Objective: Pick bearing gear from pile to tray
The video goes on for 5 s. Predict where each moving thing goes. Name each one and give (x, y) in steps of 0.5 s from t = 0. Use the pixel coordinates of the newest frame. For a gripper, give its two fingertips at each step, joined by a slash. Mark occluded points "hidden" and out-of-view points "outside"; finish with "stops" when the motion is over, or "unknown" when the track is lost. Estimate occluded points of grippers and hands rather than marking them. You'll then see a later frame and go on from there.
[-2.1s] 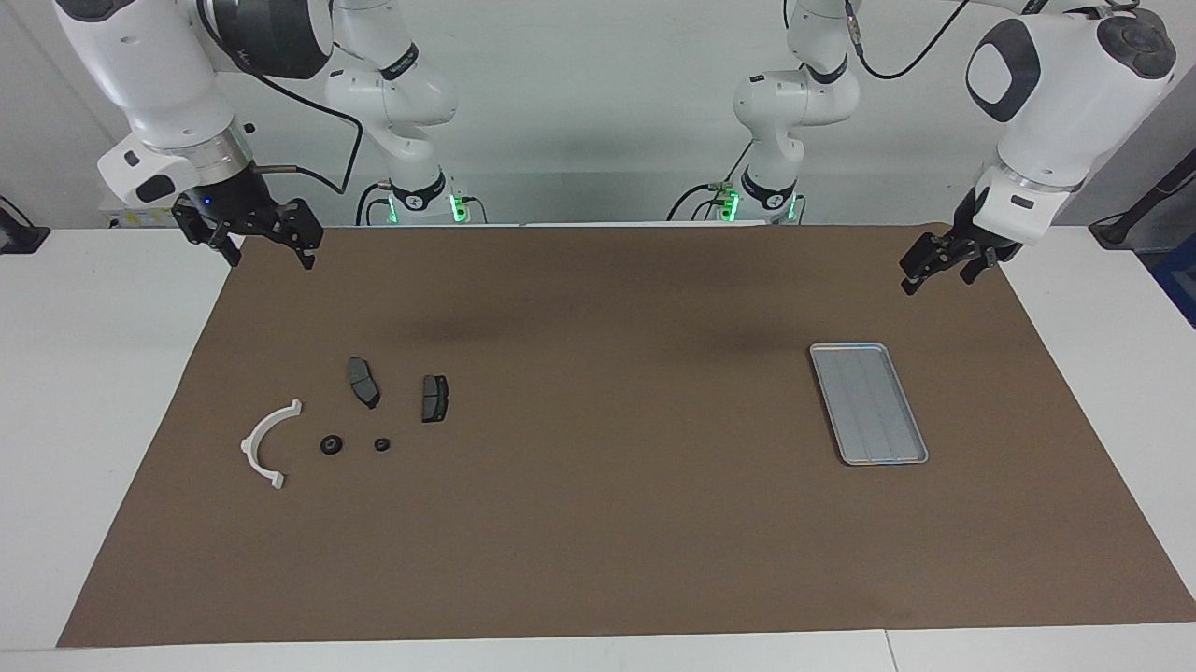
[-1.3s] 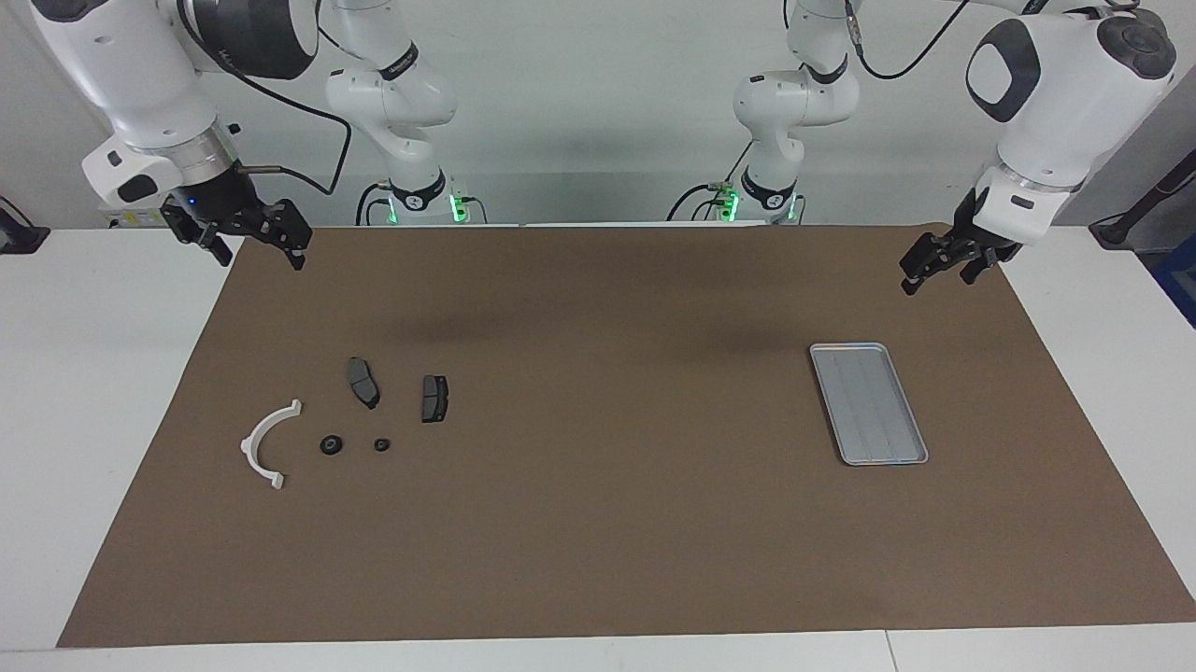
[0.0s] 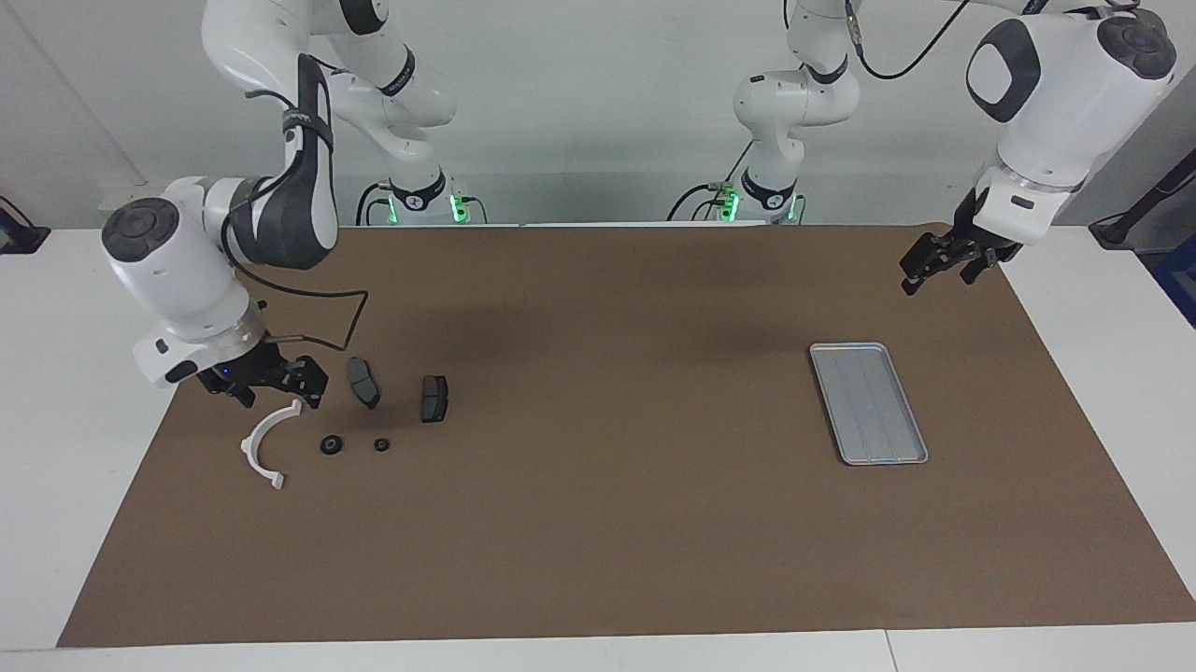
larger black bearing gear: (331, 444) (331, 444) (331, 444) (331, 444) (331, 444) (331, 444) (328, 445) (339, 440) (431, 408) (552, 375) (600, 385)
robot's left gripper: (912, 289)/(967, 278) (912, 289)/(967, 278) (909, 289)/(964, 279) (907, 289)/(961, 279) (897, 290)/(952, 280) (877, 290)/(933, 282) (870, 294)/(924, 284) (865, 298)/(918, 287) (859, 303)/(910, 290) (844, 310)/(893, 295) (833, 314)/(881, 298)
robot's right gripper: (254, 404)/(315, 405) (281, 445)/(337, 445) (293, 443)/(348, 441) (301, 437)/(354, 434) (306, 442)/(350, 439) (318, 443)/(341, 441) (320, 445)/(340, 444) (317, 442)/(339, 440) (432, 406)/(454, 406) (555, 366)/(576, 368) (602, 379)/(622, 381)

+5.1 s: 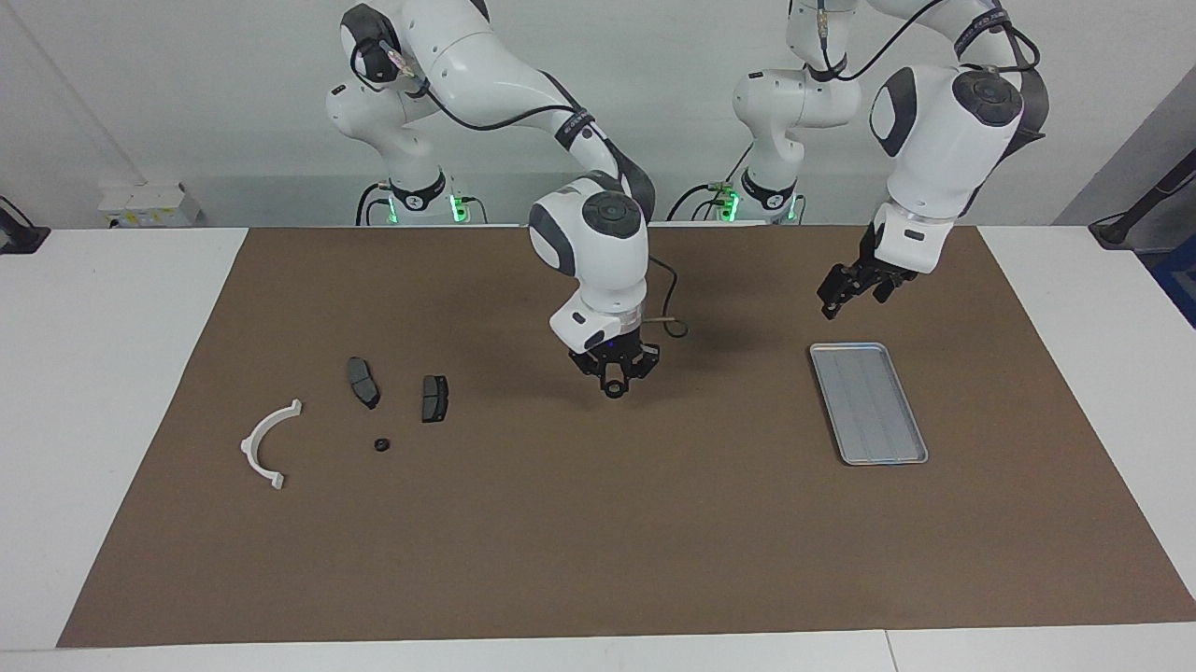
robot's left gripper: (831, 314)/(878, 298) (825, 318)/(871, 301) (817, 321)/(862, 304) (817, 324)/(862, 306) (763, 344)/(806, 324) (655, 381)/(701, 359) (591, 413)/(637, 392) (594, 407)/(638, 387) (590, 411)/(632, 389) stops
robot's right gripper: (605, 387)/(625, 389) (614, 397)/(632, 398) (605, 401)/(626, 402) (581, 405)/(628, 409) (447, 447)/(499, 447) (331, 463)/(386, 458) (354, 459)/(402, 452) (367, 443)/(412, 437) (354, 435)/(398, 428) stops

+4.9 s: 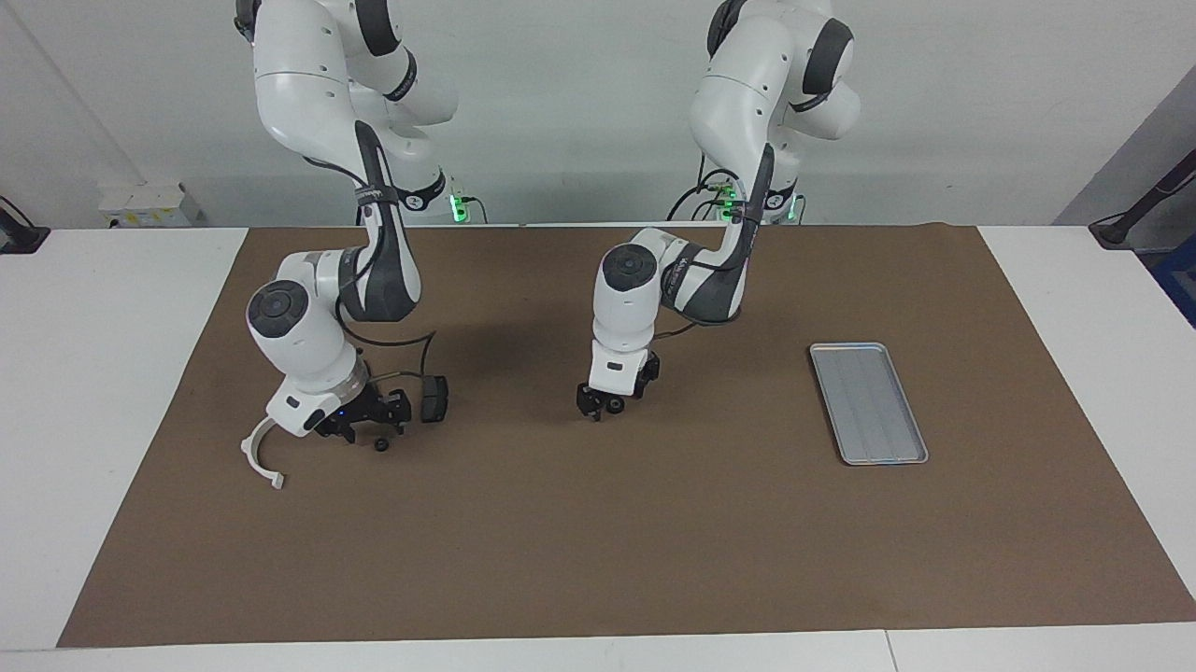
larger black bearing gear: (615, 403) (615, 403) (613, 405) (655, 400) (763, 399) (850, 409) (890, 416) stops
smaller black bearing gear: (381, 444) (381, 444) (381, 444) (381, 444) (391, 440) (478, 394) (586, 357) (607, 368) (613, 383) stops
robot's left gripper: (596, 416)/(635, 395) (599, 415)/(631, 397) (608, 410)/(624, 401) (645, 409)/(661, 399) (765, 403)/(783, 394) (847, 415)/(865, 409) (887, 422)/(905, 417) (879, 423)/(896, 418) (875, 424)/(894, 418) (864, 423)/(910, 411) (803, 408)/(849, 390)
robot's right gripper: (354, 439)/(399, 431) (356, 443)/(400, 435) (361, 447)/(397, 441) (370, 448)/(386, 445) (378, 446)/(392, 444) (478, 397)/(493, 396) (580, 358)/(594, 358) (611, 376)/(624, 376) (608, 385)/(620, 385) (600, 388)/(620, 388) (564, 395)/(606, 397)

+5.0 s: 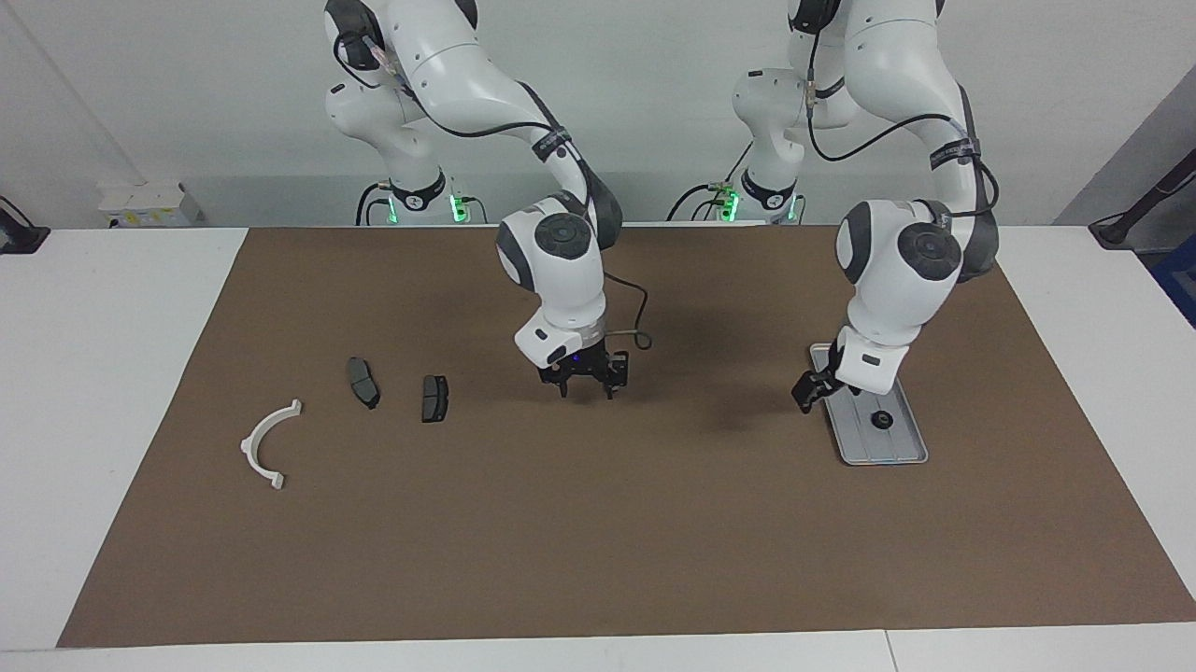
smaller black bearing gear: (611, 386) (611, 386) (611, 386) (611, 386) (611, 386) (611, 386) (611, 386) (611, 387) (607, 390) (656, 394) (748, 397)
robot's left gripper: (805, 408)/(851, 391) (697, 389)/(741, 368) (601, 384)/(645, 362) (591, 393)/(633, 371) (588, 402)/(629, 379) (592, 403)/(629, 381) (594, 402)/(628, 383) (599, 398)/(618, 387) (602, 396)/(613, 390) (651, 397)/(661, 391) (755, 403)/(767, 397)
robot's right gripper: (565, 395)/(607, 397) (452, 409)/(500, 409) (300, 336)/(366, 332) (265, 272)/(331, 271) (260, 268)/(327, 267) (261, 264)/(327, 263) (256, 263)/(321, 262) (255, 263)/(321, 262) (246, 262)/(312, 263) stops

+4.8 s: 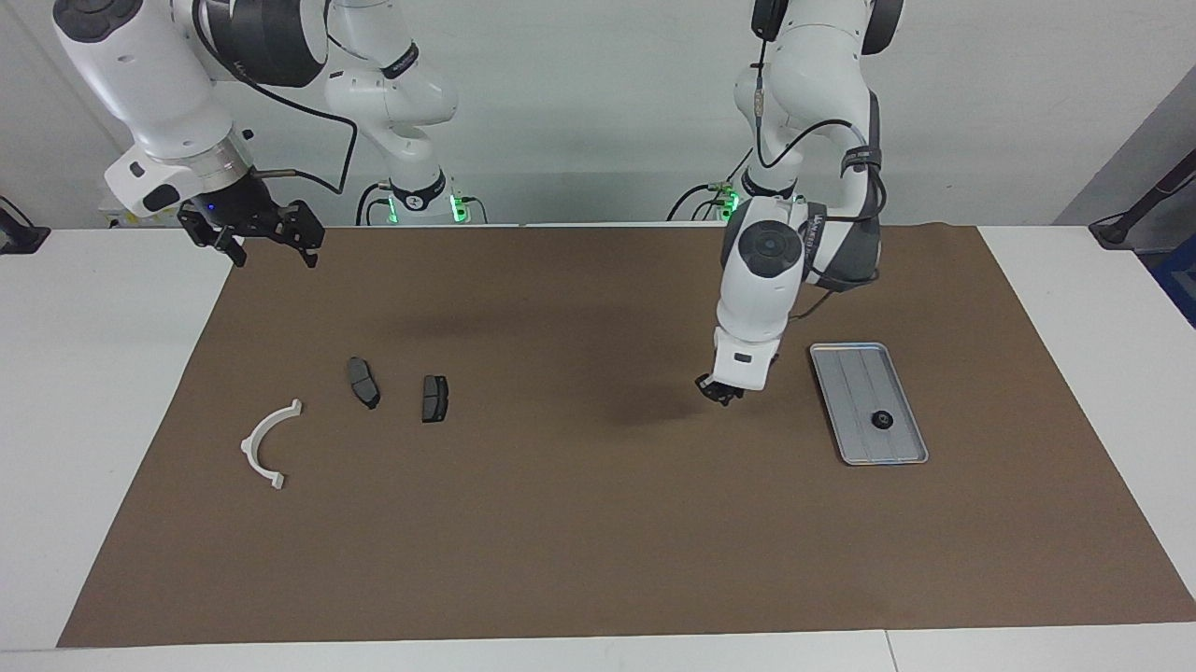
smaller black bearing gear: (721, 396) (810, 401) (849, 393) (848, 387) stops
robot's left gripper: (727, 401)/(738, 395) (812, 405)/(824, 401) (851, 400)/(863, 397) (841, 392)/(853, 389) (839, 387)/(850, 385) (839, 387)/(877, 380) (897, 330)/(949, 320) (912, 290)/(967, 279) (901, 306)/(956, 296) (904, 296)/(959, 286) (902, 288)/(958, 280)

